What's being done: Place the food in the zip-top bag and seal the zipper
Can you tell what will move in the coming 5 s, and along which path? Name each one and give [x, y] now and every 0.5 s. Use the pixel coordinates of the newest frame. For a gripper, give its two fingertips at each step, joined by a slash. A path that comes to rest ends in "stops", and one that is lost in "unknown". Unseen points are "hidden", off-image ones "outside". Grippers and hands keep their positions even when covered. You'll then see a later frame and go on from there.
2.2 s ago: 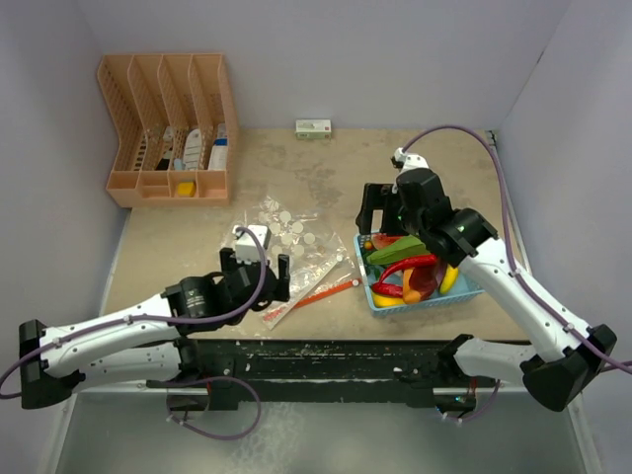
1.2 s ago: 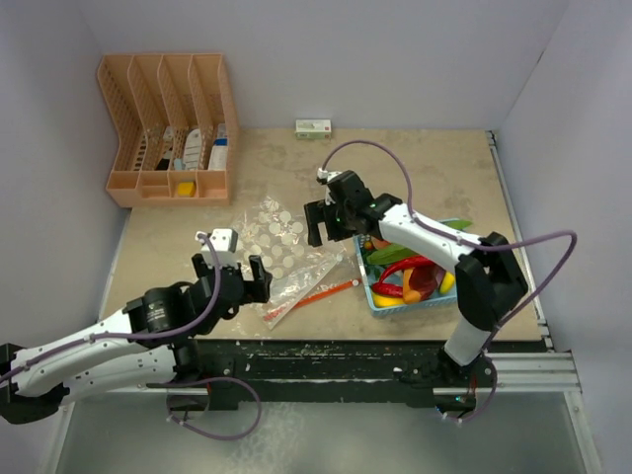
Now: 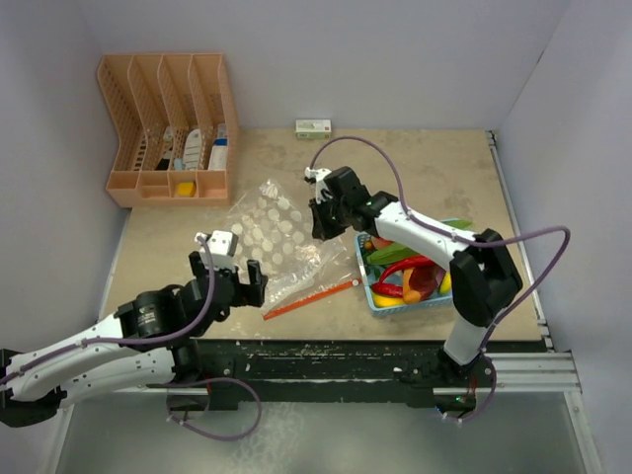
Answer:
clear zip bag with white dots: [280, 242] [286, 219] [288, 200] [292, 188] [298, 189] [304, 192] [305, 192] [305, 193] [305, 193] [307, 198] [310, 201]
robot's left gripper: [230, 270]/[266, 277] [264, 242]/[297, 264] [280, 236]/[306, 266] [278, 227]/[306, 256] [273, 226]/[300, 250] [278, 226]/[307, 253] [289, 229]/[316, 256] [280, 226]/[309, 254] [279, 221]/[309, 247] [276, 220]/[307, 247] [272, 216]/[301, 238]
robot's right gripper: [314, 235]/[314, 235] [314, 221]/[314, 221] [314, 208]/[314, 208] [317, 202]/[317, 202] [320, 202]/[320, 202] [323, 207]/[323, 207] [323, 207]/[323, 207] [323, 208]/[323, 208] [322, 207]/[322, 207] [322, 210]/[322, 210] [324, 213]/[324, 213]

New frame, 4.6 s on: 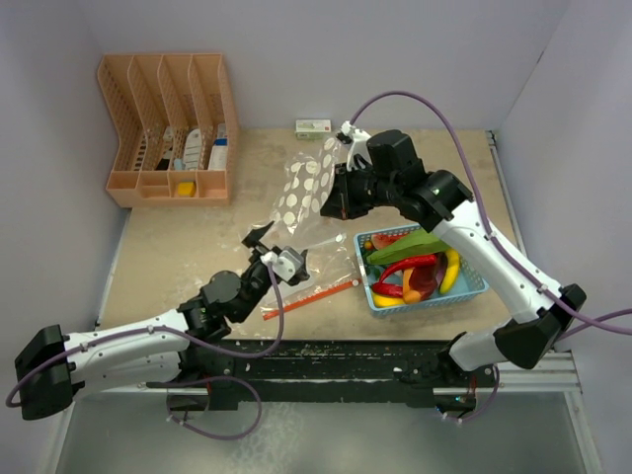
clear zip bag with white dots: [308, 199] [311, 201] [315, 204] [322, 218] [324, 212] [326, 207] [327, 208] [326, 209] [327, 209] [335, 207] [331, 194]
robot's left gripper: [275, 220]/[306, 246] [271, 216]/[300, 237] [270, 210]/[302, 233] [285, 216]/[310, 242] [300, 226]/[322, 261] [302, 227]/[323, 261] [293, 223]/[317, 254] [295, 229]/[317, 263] [288, 224]/[314, 255] [299, 223]/[323, 252] [304, 223]/[327, 251]
robot's right gripper: [322, 210]/[322, 210] [324, 213]/[324, 213] [328, 215]/[328, 215] [331, 217]/[331, 217] [338, 220]/[338, 220] stops

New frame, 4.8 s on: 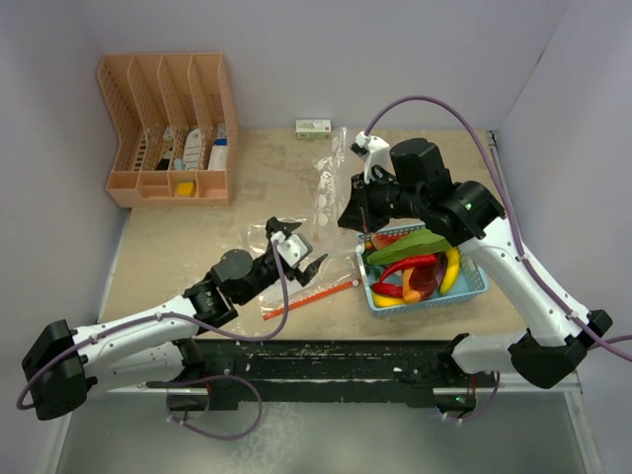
clear zip bag with white dots: [333, 198] [328, 190] [333, 192] [337, 194] [329, 193] [331, 216] [333, 199] [320, 205] [315, 207] [320, 208] [322, 208]
robot's left gripper: [303, 223]/[327, 253] [298, 216]/[324, 242] [289, 205]/[319, 228] [295, 206]/[322, 230] [314, 223]/[314, 224] [302, 221]/[302, 221] [295, 201]/[295, 201] [309, 217]/[309, 217] [314, 212]/[314, 212] [324, 206]/[324, 206] [328, 207]/[328, 207]
robot's right gripper: [339, 221]/[339, 221] [335, 213]/[335, 213] [335, 221]/[335, 221] [327, 224]/[327, 224] [323, 226]/[323, 226] [344, 207]/[376, 200] [359, 222]/[386, 214] [339, 216]/[364, 207] [330, 214]/[353, 205] [323, 219]/[343, 212] [330, 212]/[343, 209]

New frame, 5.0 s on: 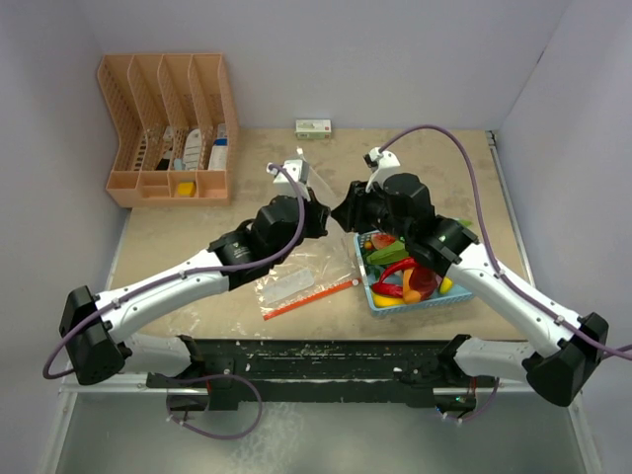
clear zip bag with white dots: [322, 208] [331, 211] [310, 238] [309, 248] [306, 254] [291, 251] stops
green leafy vegetable: [418, 243] [418, 243] [418, 243] [418, 243] [418, 243] [418, 243] [418, 243] [418, 243] [419, 243] [425, 237] [421, 213]
long red chili pepper: [406, 265] [406, 265] [406, 265] [406, 265] [406, 265] [406, 265] [406, 265] [406, 265] [406, 266] [407, 270] [388, 264]
robot's left gripper: [328, 207]/[328, 207] [309, 224]/[309, 224] [278, 238]/[278, 238] [288, 260]/[288, 260] [296, 259]/[296, 259] [301, 256]/[301, 256] [305, 255]/[305, 255] [306, 258]/[306, 258] stops
robot's right gripper: [333, 211]/[343, 209] [365, 208]/[365, 208] [341, 235]/[341, 235] [354, 251]/[357, 251] [354, 249]/[372, 249] [380, 251]/[413, 258] [407, 235]/[437, 250] [424, 231]/[449, 250] [421, 234]/[442, 250] [443, 227]/[443, 227] [432, 203]/[432, 203]

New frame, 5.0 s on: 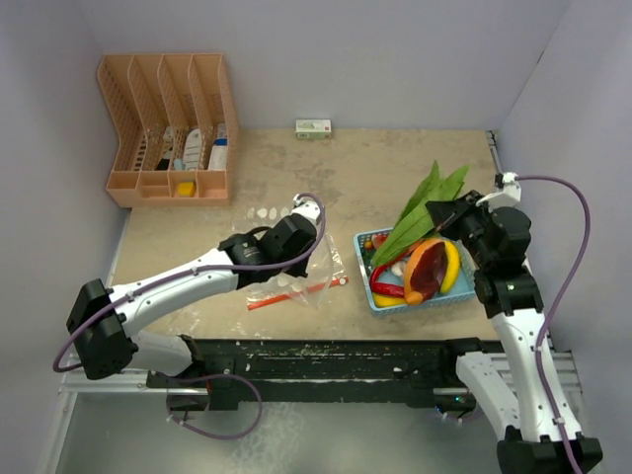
clear zip bag with white dots: [290, 253] [304, 246] [317, 243] [321, 242] [315, 235] [310, 230] [307, 242] [305, 257] [307, 268] [311, 264] [312, 242]
green leafy vegetable: [421, 211] [412, 203] [403, 193] [385, 187] [371, 196] [356, 206] [347, 216] [349, 209] [343, 218] [346, 236] [358, 228]
robot's left gripper: [304, 261]/[304, 261] [325, 252]/[325, 252] [340, 234]/[340, 234] [341, 238]/[341, 238] [350, 221]/[350, 221] [345, 215]/[345, 215] [351, 214]/[351, 214] [340, 226]/[340, 226] [340, 223]/[340, 223] [346, 223]/[346, 223] [339, 218]/[339, 218]
robot's right gripper: [431, 203]/[431, 203] [420, 193]/[420, 193] [401, 184]/[401, 184] [391, 178]/[391, 178] [372, 190]/[372, 190] [351, 203]/[352, 202] [342, 208]/[342, 208] [337, 215]/[338, 215] [339, 221]/[340, 221] [334, 237]/[345, 234] [354, 225]/[378, 220]

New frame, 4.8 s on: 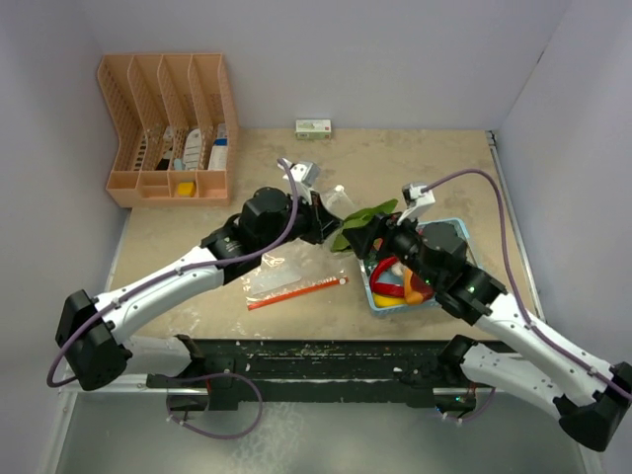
clear zip bag with white dots: [316, 239] [303, 248] [302, 244] [302, 241] [306, 240] [308, 238] [304, 240] [298, 249] [298, 261] [295, 260] [318, 217]
green leafy vegetable: [361, 225] [351, 235] [347, 232] [348, 227] [347, 225] [349, 224] [347, 227] [338, 229] [328, 227] [333, 223] [330, 209]
robot's left gripper: [342, 221]/[342, 221] [337, 215]/[337, 215] [331, 210]/[331, 210] [331, 207]/[331, 207] [331, 207]/[331, 207] [332, 207]/[332, 207] [333, 208]/[333, 208] [336, 210]/[336, 210] [339, 209]/[339, 209] [337, 207]/[337, 207] [310, 206]/[310, 206]
robot's right gripper: [344, 230]/[367, 223] [373, 234]/[397, 235] [394, 229]/[412, 233] [367, 243]/[382, 246] [356, 237]/[367, 240] [355, 235]/[366, 238] [359, 235]/[371, 238] [346, 235]/[357, 237] [335, 231]/[342, 231] [339, 231]/[339, 231] [366, 185]/[366, 185]

